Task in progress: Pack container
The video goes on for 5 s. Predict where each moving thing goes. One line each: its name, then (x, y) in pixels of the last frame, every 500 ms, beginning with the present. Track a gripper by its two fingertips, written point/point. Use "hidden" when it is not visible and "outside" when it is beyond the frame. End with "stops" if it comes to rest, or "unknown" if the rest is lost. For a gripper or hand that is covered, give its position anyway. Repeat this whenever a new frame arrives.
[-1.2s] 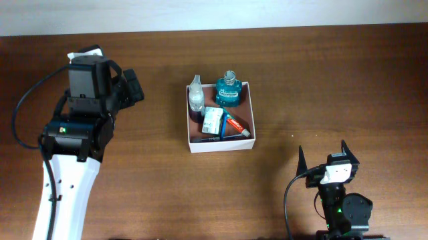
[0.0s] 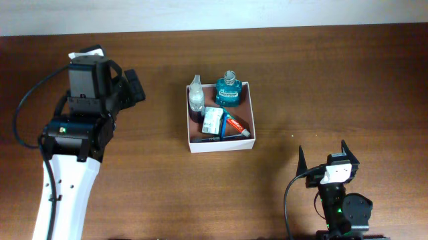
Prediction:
robot's left gripper: (93, 89)/(132, 77) (81, 119)/(122, 105) (76, 153)/(119, 139) (96, 159)/(130, 145) (99, 150)/(131, 138) (100, 156)/(131, 145) (95, 159)/(129, 149) stops

